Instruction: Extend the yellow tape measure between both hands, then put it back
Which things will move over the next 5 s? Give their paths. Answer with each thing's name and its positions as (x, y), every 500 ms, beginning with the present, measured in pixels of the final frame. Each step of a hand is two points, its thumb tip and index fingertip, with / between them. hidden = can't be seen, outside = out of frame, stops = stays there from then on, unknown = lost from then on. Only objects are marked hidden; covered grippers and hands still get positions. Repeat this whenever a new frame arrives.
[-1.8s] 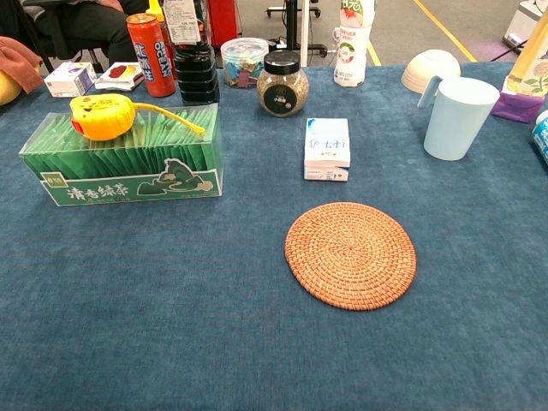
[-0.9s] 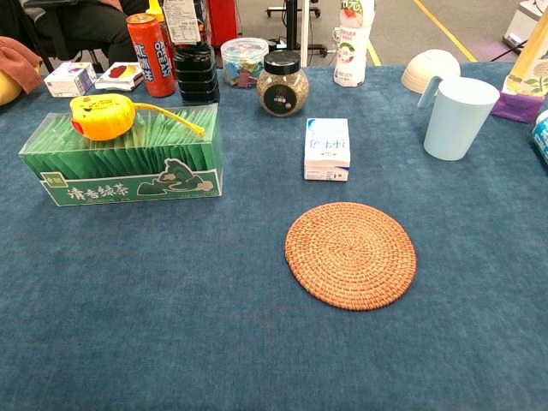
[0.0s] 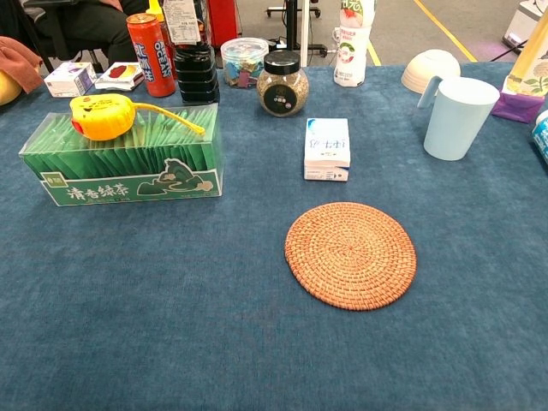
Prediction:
yellow tape measure: (104, 116) (104, 116) (104, 116) (104, 116) (104, 116) (99, 117) (98, 120) (108, 121) (115, 122) (115, 122) (124, 120)
left robot hand: outside outside outside (64, 69)/(51, 82) (100, 75)/(84, 89) (99, 86)/(84, 97) (83, 92)/(69, 106) (69, 108)/(72, 86) (49, 121)/(73, 73) (55, 132)/(96, 77) (105, 134)/(145, 81)

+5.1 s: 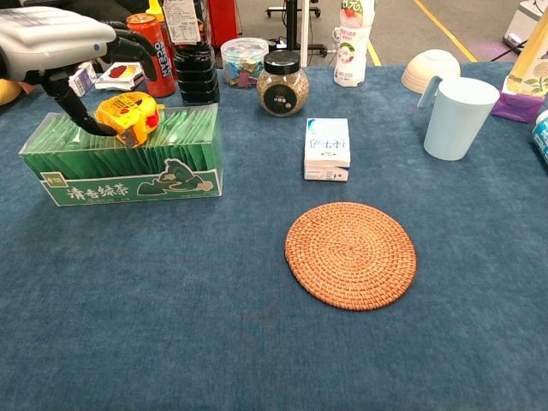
yellow tape measure: (128, 118) (133, 116) (134, 116) (135, 116) (138, 104) (154, 86) (200, 83) (247, 81) (302, 86) (357, 88) (382, 85)
left robot hand: (114, 133)/(152, 79) (124, 130)/(161, 77) (121, 133)/(159, 84) (122, 134)/(154, 90) (127, 123)/(156, 80) (141, 105)/(174, 62) (183, 103)/(222, 58) (229, 102)/(268, 55) (284, 106)/(319, 59) (341, 108)/(366, 60) (369, 107)/(389, 57)
right robot hand: outside outside outside outside outside outside (541, 101)/(543, 69) (499, 107)/(501, 52) (461, 108)/(475, 37) (438, 103)/(464, 28) (424, 105)/(452, 34)

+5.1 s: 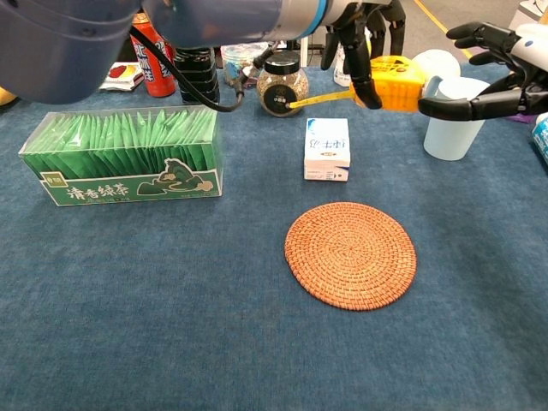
yellow tape measure: (389, 84) (398, 85) (395, 92) (393, 90) (388, 89) (378, 87) (375, 84) (374, 82) (368, 79) (349, 78) (303, 74)
left robot hand: (377, 106)/(396, 57) (386, 108)/(401, 58) (384, 114)/(399, 65) (381, 112)/(392, 64) (377, 110)/(386, 62) (368, 108)/(377, 61) (366, 105)/(374, 58) (365, 103)/(372, 56) (360, 100)/(367, 54) (341, 97)/(351, 52) (294, 92)/(308, 49)
right robot hand: (420, 105)/(449, 35) (417, 106)/(447, 37) (415, 105)/(445, 41) (418, 104)/(445, 44) (428, 100)/(446, 49) (443, 89)/(444, 57) (454, 82)/(442, 82) (465, 78)/(451, 83) (473, 75)/(460, 81) (481, 72)/(467, 78) (485, 65)/(470, 69)

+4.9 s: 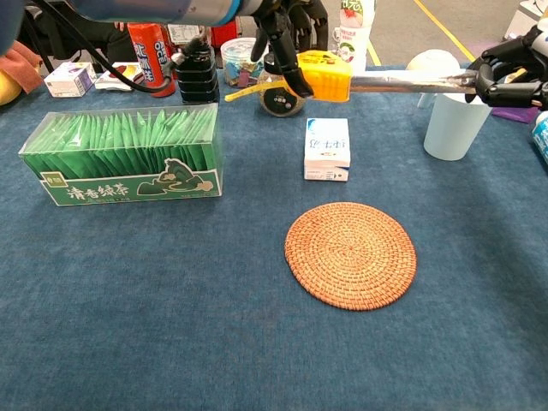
yellow tape measure: (318, 76) (263, 70) (206, 65) (152, 61) (121, 57) (122, 57) (167, 57) (229, 63) (253, 64) (247, 64) (183, 63)
left robot hand: (309, 94)/(321, 51) (253, 87)/(273, 46) (196, 82)/(222, 43) (140, 78)/(168, 40) (109, 74)/(135, 37) (111, 74)/(137, 35) (157, 72)/(180, 34) (220, 79)/(239, 40) (244, 81)/(260, 42) (237, 81)/(257, 41) (171, 80)/(195, 39)
right robot hand: (484, 68)/(469, 72) (489, 59)/(473, 62) (502, 44)/(485, 45) (535, 23)/(520, 26) (546, 19)/(537, 22) (546, 21)/(537, 22) (515, 21)/(499, 24) (458, 30)/(442, 34) (411, 68)/(418, 18) (413, 62)/(437, 6) (426, 69)/(448, 2)

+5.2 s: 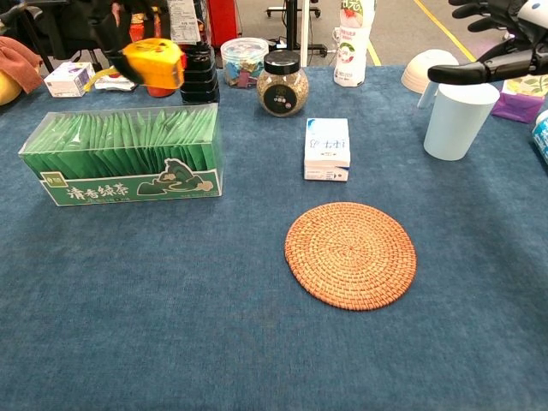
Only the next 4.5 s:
yellow tape measure: (152, 63) (93, 99) (96, 114) stops
left robot hand: (140, 80)/(165, 39) (82, 117)/(107, 74) (83, 132)/(111, 91) (82, 133)/(114, 85) (81, 121)/(121, 47) (74, 88)/(101, 4) outside outside outside outside
right robot hand: (431, 74)/(450, 1) (415, 80)/(435, 7) (420, 73)/(440, 2) (421, 66)/(443, 1) (422, 59)/(446, 5) (434, 62)/(452, 12) (467, 85)/(470, 31) outside outside outside

